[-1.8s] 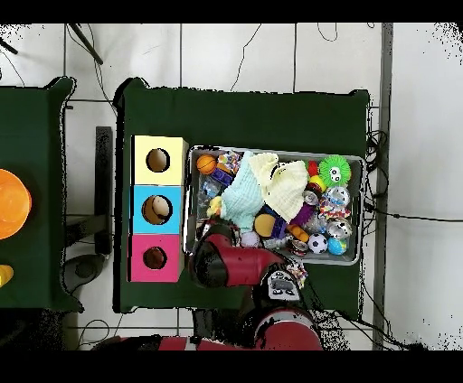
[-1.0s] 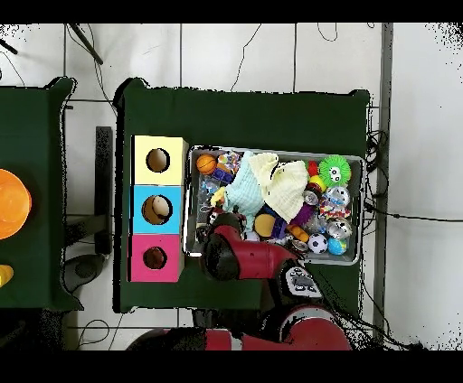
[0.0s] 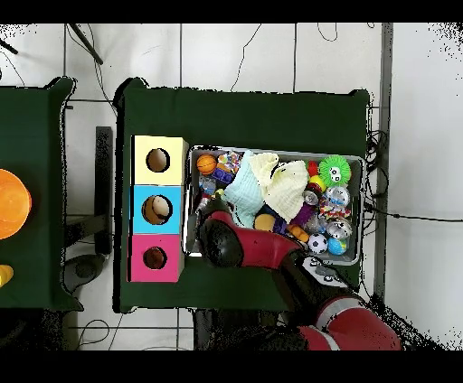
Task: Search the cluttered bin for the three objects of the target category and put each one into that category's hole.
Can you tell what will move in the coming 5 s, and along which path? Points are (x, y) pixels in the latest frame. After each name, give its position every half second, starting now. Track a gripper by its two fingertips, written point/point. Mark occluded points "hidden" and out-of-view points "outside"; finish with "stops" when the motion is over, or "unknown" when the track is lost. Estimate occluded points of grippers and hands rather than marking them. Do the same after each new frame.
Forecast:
gripper: (203, 186)/(215, 191) (191, 177)/(202, 182) (191, 182)/(203, 187) (192, 197)/(204, 202) (195, 202)/(208, 207) (205, 210)/(217, 215) (211, 220)/(223, 225) (211, 224)/(223, 229) (214, 223)/(226, 228) (213, 218)/(225, 223) (203, 212)/(215, 217)

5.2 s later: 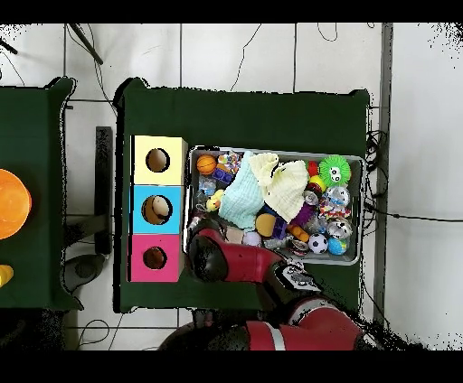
gripper: (199, 211)/(211, 216) (197, 197)/(209, 202) (193, 192)/(205, 197) (194, 194)/(207, 199) (195, 195)/(208, 199) (202, 204)/(215, 209) (210, 223)/(222, 228) (211, 225)/(224, 229) (212, 212)/(224, 216) (205, 200)/(217, 205) (198, 199)/(210, 204)

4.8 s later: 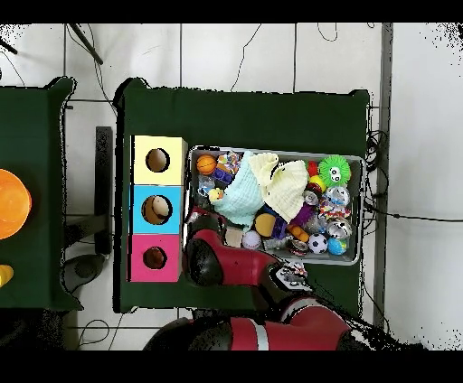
gripper: (200, 200)/(213, 204) (203, 201)/(203, 201) (201, 201)/(201, 201) (201, 197)/(213, 201) (200, 201)/(213, 205) (205, 203)/(218, 207) (215, 197)/(228, 201) (219, 191)/(232, 195) (223, 187)/(230, 189) (226, 188)/(226, 188) (221, 185)/(234, 189)

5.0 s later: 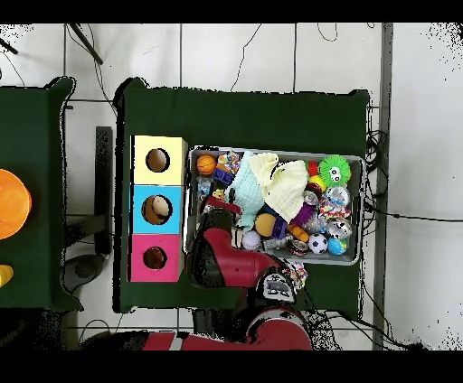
yellow plush duck: (219, 197) (219, 197) (219, 197) (218, 197) (220, 205) (227, 215) (226, 220) stops
gripper: (221, 184)/(235, 189) (217, 182)/(230, 186) (202, 181)/(216, 185) (199, 186)/(212, 190) (200, 196)/(213, 201) (211, 212)/(223, 217) (224, 225)/(237, 230) (244, 230)/(257, 235) (255, 225)/(268, 231) (249, 220)/(262, 226) (229, 223)/(241, 229)

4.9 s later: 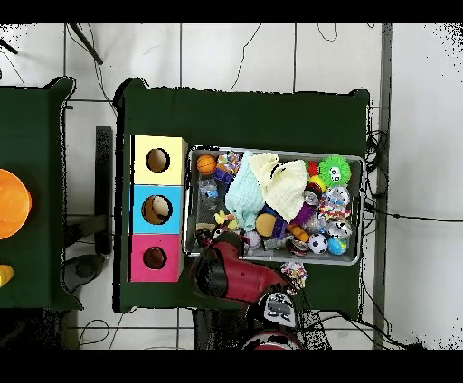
gripper: (233, 223)/(245, 229) (221, 218)/(234, 225) (223, 221)/(235, 227) (224, 222)/(236, 228) (226, 221)/(238, 227) (229, 219)/(241, 225) (229, 219)/(240, 225) (232, 221)/(237, 223) (234, 222)/(234, 222) (233, 222)/(233, 222) (224, 232)/(224, 232)

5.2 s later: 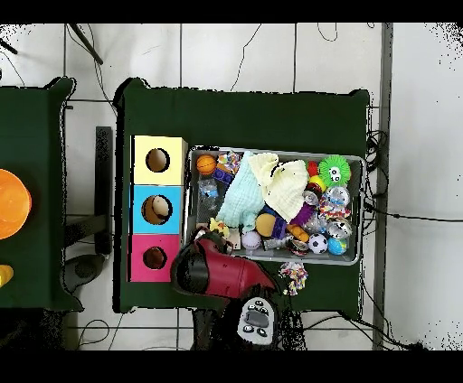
yellow plush duck: (219, 228) (221, 222) (226, 212) (221, 212) (206, 227) (192, 241) (183, 244) (178, 244) (172, 244) (169, 243) (168, 240)
gripper: (223, 233)/(223, 233) (227, 225)/(227, 225) (231, 214)/(231, 214) (223, 219)/(223, 219) (210, 237)/(210, 237) (195, 247)/(195, 247) (187, 248)/(187, 248) (183, 247)/(183, 247) (177, 247)/(177, 247) (172, 247)/(172, 247) (172, 243)/(172, 243)

